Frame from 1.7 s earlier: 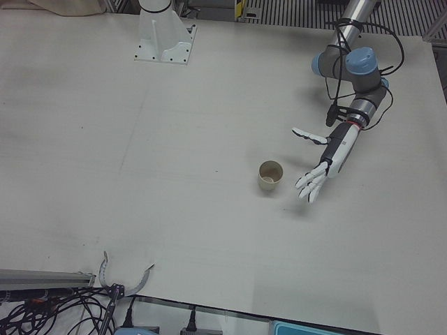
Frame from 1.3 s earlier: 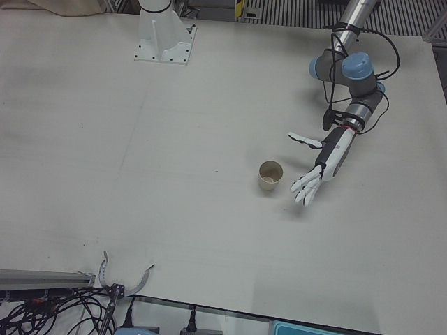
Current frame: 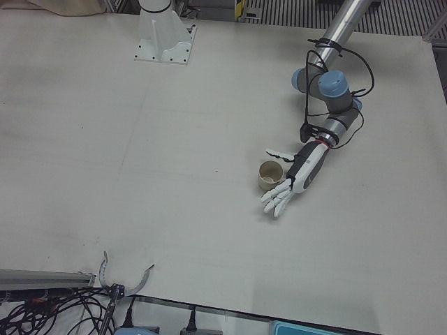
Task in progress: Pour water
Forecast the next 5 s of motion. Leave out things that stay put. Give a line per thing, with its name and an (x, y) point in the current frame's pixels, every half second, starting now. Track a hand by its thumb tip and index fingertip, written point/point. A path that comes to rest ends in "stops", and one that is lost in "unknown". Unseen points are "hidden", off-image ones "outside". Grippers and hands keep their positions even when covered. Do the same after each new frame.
beige cup: (270, 175) (269, 175) (269, 174) (268, 174) (267, 173) (255, 164) (247, 158) (242, 153) (239, 150) (237, 149) (235, 148)
white five-fingered robot hand: (266, 150)/(261, 200) (262, 150)/(255, 198) (259, 152)/(254, 187) (256, 154)/(256, 178) (254, 157)/(255, 178) (241, 151)/(243, 169) (232, 147)/(234, 163) (228, 143)/(230, 159) (224, 140)/(226, 156) (222, 139)/(225, 155) (220, 137)/(222, 153)

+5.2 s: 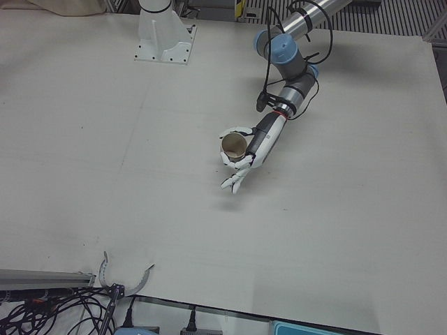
beige cup: (235, 147) (199, 139) (162, 131) (125, 121) (98, 113) (83, 110) (77, 108) (71, 106) (93, 115) (129, 130) (174, 147)
white five-fingered robot hand: (219, 136)/(221, 152) (184, 129)/(184, 144) (149, 122)/(147, 136) (112, 112)/(108, 124) (87, 105)/(80, 115) (72, 103)/(64, 111) (66, 101)/(58, 109) (60, 99)/(51, 107) (81, 108)/(73, 116) (116, 122)/(110, 133) (161, 137)/(157, 150)

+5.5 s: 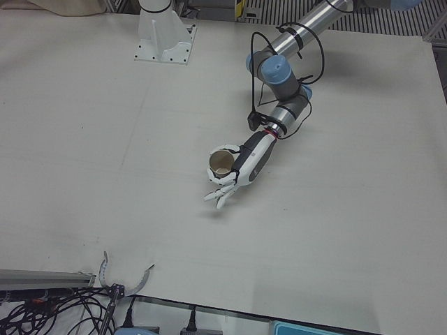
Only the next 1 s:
beige cup: (222, 164) (241, 175) (258, 184)
white five-fingered robot hand: (210, 153)/(208, 169) (228, 164)/(229, 180) (243, 174)/(246, 188)

